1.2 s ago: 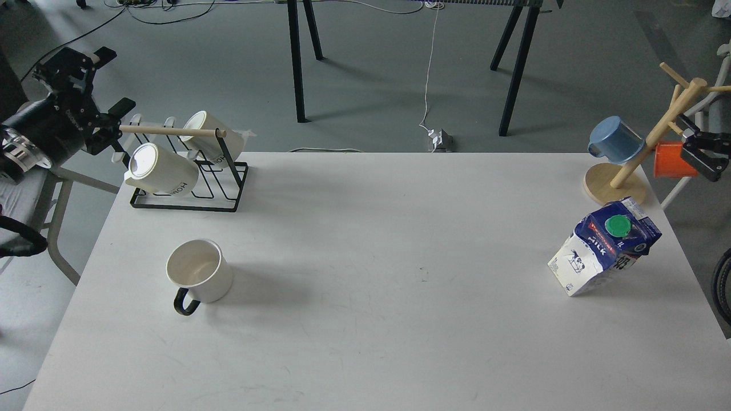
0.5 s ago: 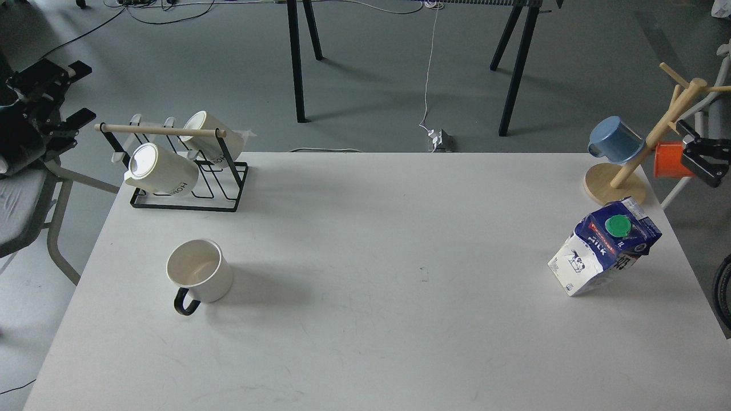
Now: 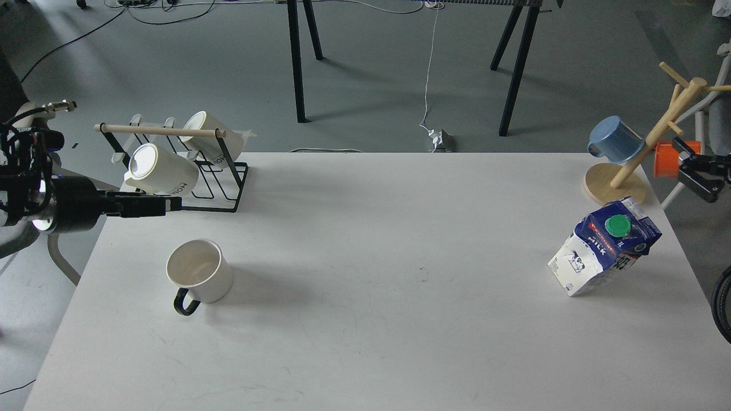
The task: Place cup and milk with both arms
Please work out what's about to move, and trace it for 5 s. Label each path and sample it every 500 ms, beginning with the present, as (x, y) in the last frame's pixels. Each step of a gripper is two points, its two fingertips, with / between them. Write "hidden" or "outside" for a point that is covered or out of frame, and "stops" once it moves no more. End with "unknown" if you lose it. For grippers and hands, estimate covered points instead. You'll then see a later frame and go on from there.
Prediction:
white mug with black handle: (200, 273) (200, 273) (200, 273) (201, 271) (217, 250) (292, 228) (381, 253) (390, 279) (380, 277) stops
robot's left gripper: (176, 203)/(141, 198) (190, 238)/(155, 232) (194, 255)/(163, 250) (180, 253)/(180, 252) (177, 243)/(176, 242) (297, 190)/(297, 190) (387, 240)/(386, 240) (381, 258)/(370, 250) (378, 206)/(350, 203) (283, 90)/(266, 114) (270, 94)/(254, 118)
robot's right gripper: outside/(677, 140) (730, 122)/(672, 151) (730, 124)/(673, 153) (730, 129)/(673, 157) outside/(676, 160) outside/(703, 163) outside/(697, 166) outside/(698, 169) outside/(707, 168) outside/(730, 278) (654, 301)/(612, 319)

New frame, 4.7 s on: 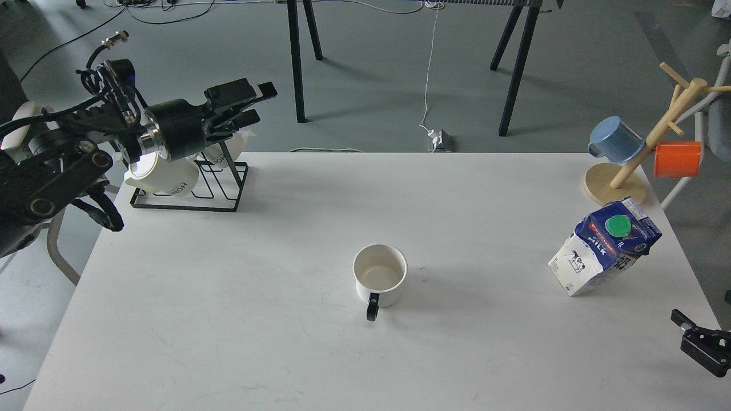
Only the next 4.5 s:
blue and white milk carton: (603, 247) (603, 247) (603, 247) (586, 238) (529, 239) (495, 251) (474, 257) (453, 263) stops
robot's left gripper: (272, 94)/(255, 117) (267, 100)/(251, 124) (256, 105)/(240, 130) (247, 115)/(231, 139) (248, 118)/(232, 142) (247, 132)/(231, 155) (248, 137)/(231, 161) (246, 137)/(229, 161) (213, 123)/(200, 151) (162, 122)/(159, 157)
robot's right gripper: (721, 298)/(672, 314) (643, 287)/(602, 306) (640, 247)/(598, 266) (584, 227)/(568, 235) (536, 221)/(522, 231) (477, 238)/(464, 252) (445, 248)/(429, 266) (464, 243)/(434, 282) (603, 244)/(563, 281) (699, 115)/(643, 152)

